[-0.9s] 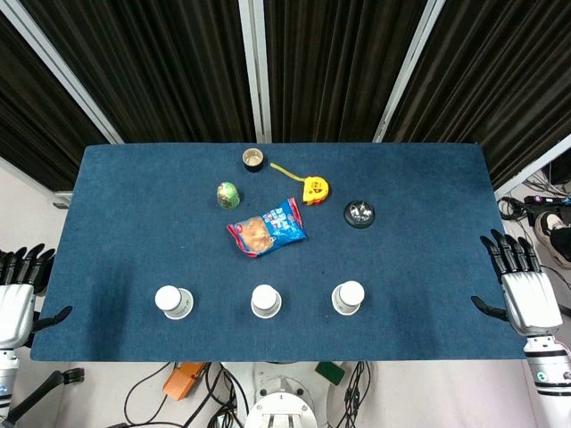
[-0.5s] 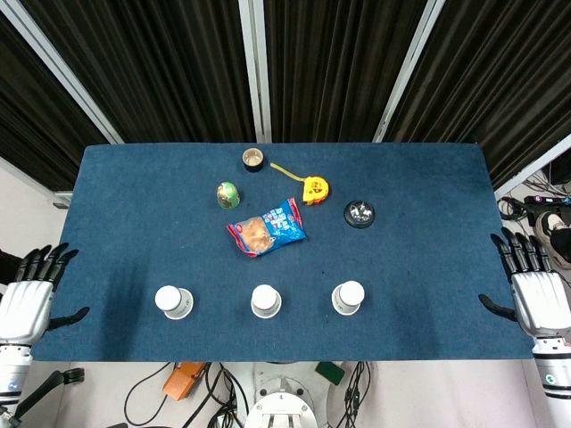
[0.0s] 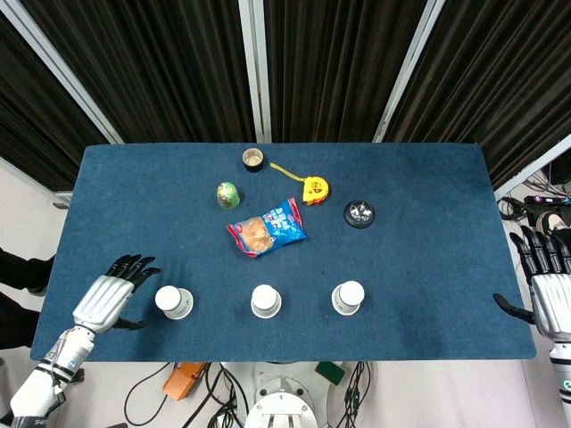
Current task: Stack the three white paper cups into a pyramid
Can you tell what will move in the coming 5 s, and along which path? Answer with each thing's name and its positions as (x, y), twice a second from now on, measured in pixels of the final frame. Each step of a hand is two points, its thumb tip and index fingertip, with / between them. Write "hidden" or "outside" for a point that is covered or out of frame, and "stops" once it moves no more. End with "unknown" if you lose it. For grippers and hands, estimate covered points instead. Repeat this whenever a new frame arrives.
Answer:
white paper cup: (174, 302) (174, 302) (174, 302) (187, 300) (217, 299) (238, 300) (243, 302) stops
white paper cup: (348, 298) (348, 298) (348, 298) (348, 298) (348, 298) (348, 298) (348, 298) (348, 298) (348, 298) (346, 296) (312, 294)
left robot hand: (146, 324)/(161, 270) (152, 325)/(168, 273) (163, 315)/(170, 284) (177, 310)/(182, 280) (206, 310)/(213, 279) (228, 310)/(234, 281) (231, 312)/(238, 279) (204, 304)/(211, 266) (177, 298)/(182, 260) (170, 296)/(173, 258) (158, 299)/(161, 261)
right robot hand: (493, 295)/(510, 234) (492, 294)/(508, 234) (492, 294)/(509, 234) (492, 295)/(509, 235) (493, 297)/(510, 236) (492, 299)/(508, 238) (463, 305)/(467, 244) (398, 315)/(379, 265) (365, 312)/(343, 276) (357, 304)/(340, 277) (325, 301)/(304, 272)

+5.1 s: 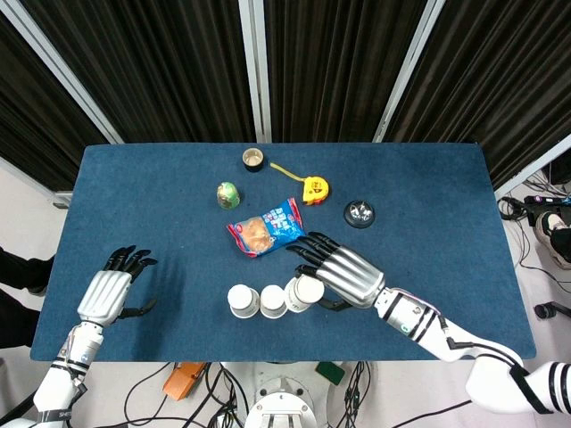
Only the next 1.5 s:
white paper cup: (303, 293) (260, 296) (252, 295) (253, 294)
left robot hand: (155, 300)/(158, 261) (146, 300)/(146, 263) (145, 299)/(144, 261) (137, 295)/(135, 258)
right robot hand: (317, 300)/(295, 271) (271, 300)/(246, 273) (262, 300)/(236, 275) (274, 286)/(238, 251)

